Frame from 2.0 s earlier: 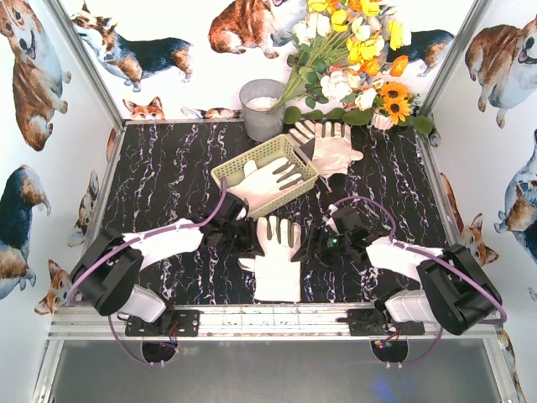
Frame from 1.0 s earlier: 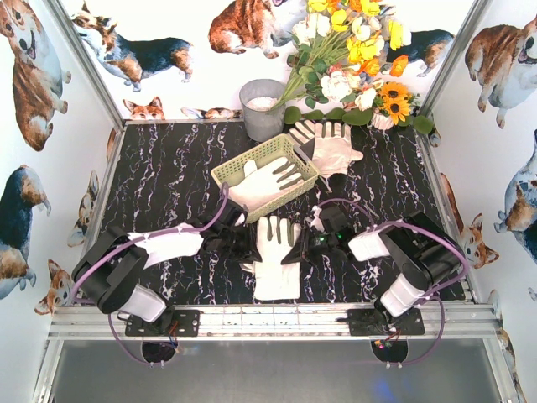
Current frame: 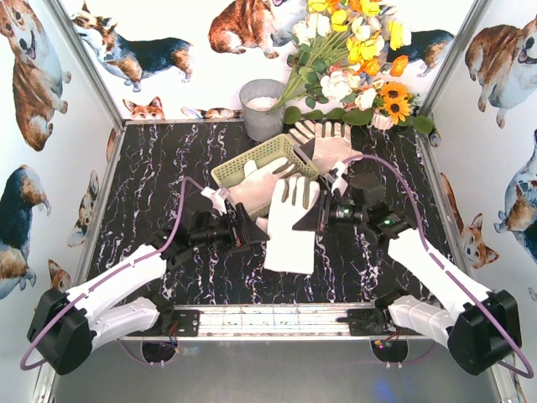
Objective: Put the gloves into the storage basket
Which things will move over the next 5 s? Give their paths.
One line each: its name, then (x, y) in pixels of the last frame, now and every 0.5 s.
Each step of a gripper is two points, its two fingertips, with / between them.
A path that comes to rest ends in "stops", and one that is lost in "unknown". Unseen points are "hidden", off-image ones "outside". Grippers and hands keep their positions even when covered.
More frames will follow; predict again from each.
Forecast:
white work glove pair: (291, 225) (284, 191) (279, 187) (276, 185) (265, 172) (266, 168) (270, 170) (273, 170) (275, 174) (266, 175) (261, 171)
robot's left gripper: (252, 245)/(269, 237) (265, 226)/(275, 216) (267, 195)/(272, 189) (265, 191)/(265, 191) (255, 167)/(255, 167) (258, 164)/(258, 164) (260, 168)/(260, 168) (259, 170)/(259, 170) (264, 172)/(265, 172) (257, 170)/(257, 170) (257, 164)/(257, 164)
robot's right gripper: (293, 228)/(293, 228) (285, 194)/(286, 195) (284, 188)/(284, 189) (285, 190)/(285, 190) (277, 178)/(280, 195) (269, 164)/(265, 188) (275, 152)/(269, 168) (286, 152)/(284, 156) (284, 169)/(285, 169) (271, 181)/(272, 181) (272, 172)/(273, 172)

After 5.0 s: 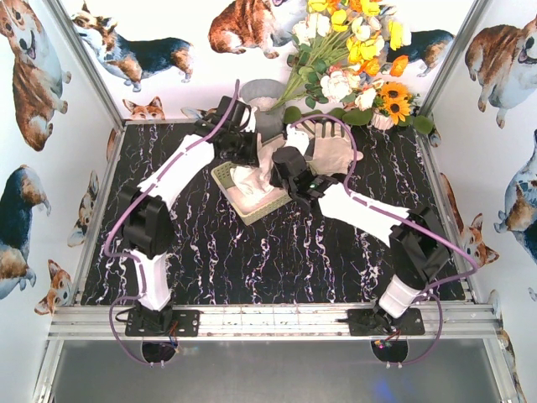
white work glove pair: (261, 170) (267, 168) (262, 175) (262, 180) (262, 183) (261, 182) (263, 184) (264, 185) stops
robot's left gripper: (257, 164)/(257, 164) (265, 163)/(266, 163) (258, 170)/(258, 170) (255, 180)/(255, 180) (255, 183)/(256, 183) (248, 172)/(260, 173) (242, 168)/(255, 169) (247, 178)/(251, 178) (244, 186)/(250, 186) (245, 190)/(248, 191) (239, 177)/(249, 178)
robot's right gripper: (272, 172)/(273, 172) (278, 169)/(279, 169) (269, 179)/(270, 179) (265, 190)/(266, 190) (264, 194)/(266, 194) (257, 195)/(273, 196) (267, 188)/(287, 191) (279, 187)/(282, 188) (282, 184)/(283, 184) (286, 186)/(287, 186) (283, 180)/(296, 181)

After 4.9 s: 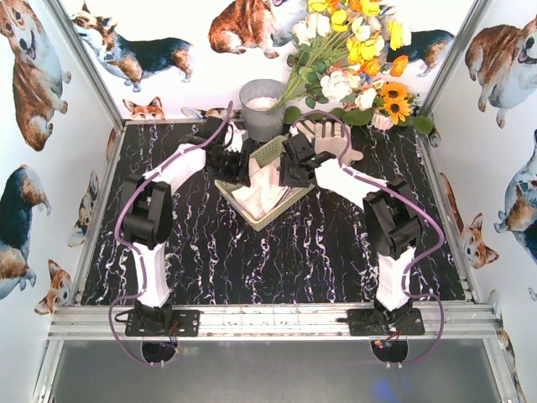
white and grey work glove: (333, 151) (333, 151) (333, 151) (333, 151) (333, 151) (333, 151) (333, 151) (334, 151) (364, 163) (379, 194) (347, 225)
white and grey work glove: (317, 149) (317, 149) (317, 149) (317, 149) (317, 149) (317, 149) (317, 149) (318, 149) (324, 156) stops
robot's left gripper: (240, 183)/(249, 184) (243, 177)/(250, 177) (246, 193)/(251, 193) (244, 202)/(251, 203) (230, 165)/(249, 167) (203, 163)/(226, 163) (196, 168)/(219, 168) (193, 168)/(216, 167) (191, 170)/(215, 169) (193, 178)/(217, 176) (189, 189)/(213, 185)
robot's right gripper: (283, 184)/(293, 184) (289, 171)/(297, 172) (287, 178)/(291, 178) (283, 175)/(290, 176) (303, 159)/(318, 164) (337, 179)/(349, 190) (337, 173)/(344, 182) (341, 171)/(342, 172) (364, 168)/(365, 169) (383, 191)/(384, 191) (325, 237)/(326, 236)

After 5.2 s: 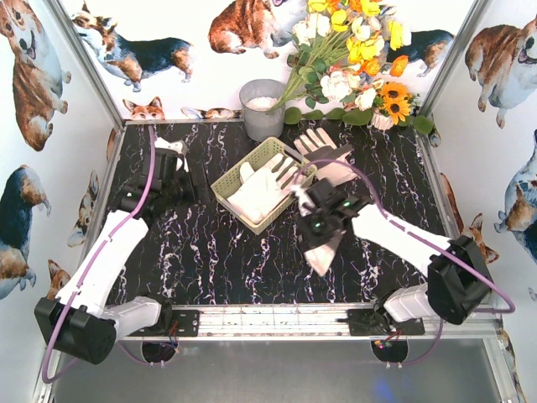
white and grey work glove: (325, 239) (297, 251) (297, 251) (297, 251) (296, 251) (287, 259) (284, 262) stops
robot's left gripper: (191, 199)/(214, 195) (208, 230)/(228, 224) (249, 248)/(265, 242) (265, 245)/(273, 240) (270, 248)/(273, 247) (260, 254)/(260, 254) (255, 264)/(255, 264) (250, 264)/(259, 259) (221, 218)/(247, 208) (185, 193)/(209, 179) (192, 170)/(216, 158)
robot's right gripper: (302, 251)/(303, 251) (277, 275)/(287, 267) (310, 246)/(325, 245) (318, 244)/(329, 251) (313, 247)/(322, 254) (311, 257)/(315, 261) (302, 257)/(305, 260) (300, 246)/(307, 250) (326, 205)/(336, 212) (337, 187)/(345, 197) (337, 176)/(339, 179)

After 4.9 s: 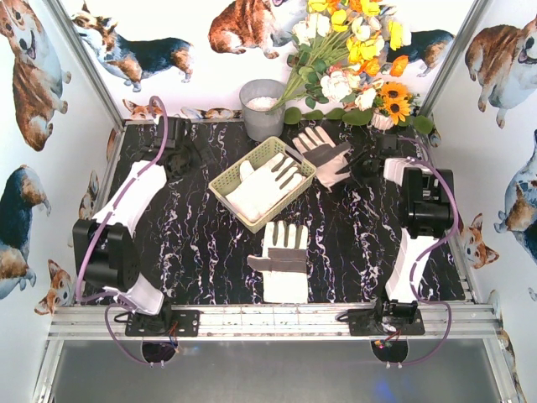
white and grey work glove: (323, 157) (327, 164) (334, 194) (337, 226) (338, 234) (338, 239) (338, 253) (337, 263) stops
robot's left gripper: (192, 172)/(216, 160) (193, 169)/(216, 157) (209, 182)/(233, 172) (226, 208)/(250, 200) (228, 211)/(253, 203) (233, 212)/(259, 207) (241, 220)/(267, 216) (251, 226)/(277, 224) (281, 229)/(303, 230) (322, 255)/(333, 259) (313, 259)/(321, 262)
robot's right gripper: (337, 174)/(341, 181) (339, 181)/(339, 181) (356, 218)/(356, 218) (352, 257)/(359, 263) (335, 242)/(345, 248) (331, 229)/(337, 232) (331, 252)/(337, 256) (324, 259)/(330, 264) (344, 227)/(355, 237) (368, 248)/(378, 260) (362, 253)/(370, 265)

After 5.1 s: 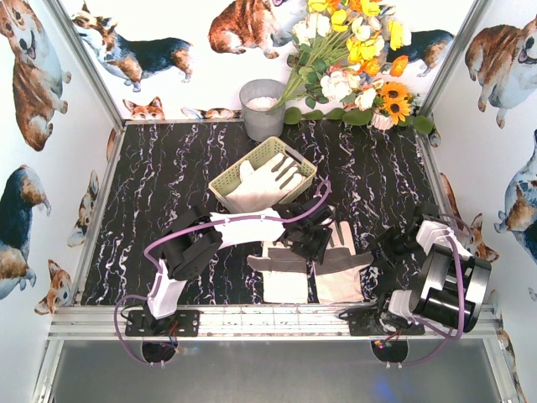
white and grey work glove: (337, 264) (337, 263) (334, 262) (329, 260) (327, 257) (323, 257) (319, 256) (308, 254) (296, 258) (289, 261) (284, 263)
robot's left gripper: (313, 259)/(321, 262) (314, 259)/(321, 262) (315, 258)/(322, 261) (307, 243)/(324, 248) (248, 237)/(267, 237) (240, 263)/(250, 263) (250, 264)/(256, 264) (255, 264)/(255, 264) stops
robot's right gripper: (361, 254)/(368, 265) (364, 256)/(364, 257) (354, 244)/(354, 244) (343, 244)/(343, 244) (338, 241)/(338, 241) (327, 243)/(327, 243) (323, 238)/(323, 238) (301, 240)/(301, 240) (277, 246)/(277, 246) (267, 252)/(267, 252) (261, 257)/(261, 257)

